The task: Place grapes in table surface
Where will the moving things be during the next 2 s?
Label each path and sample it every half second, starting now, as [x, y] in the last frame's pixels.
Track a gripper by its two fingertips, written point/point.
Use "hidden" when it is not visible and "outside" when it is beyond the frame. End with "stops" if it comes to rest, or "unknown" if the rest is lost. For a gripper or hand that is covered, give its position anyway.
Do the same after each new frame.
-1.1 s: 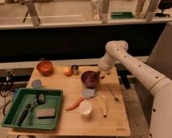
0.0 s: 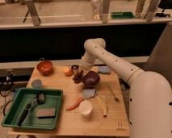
dark red grape bunch: [78, 78] [73, 78] [72, 80] [74, 82] [76, 85]
robot's right gripper: [81, 75]/[81, 74] [76, 74]/[75, 73] [75, 77]/[72, 74] [79, 81]/[67, 73] [80, 81]/[66, 71]

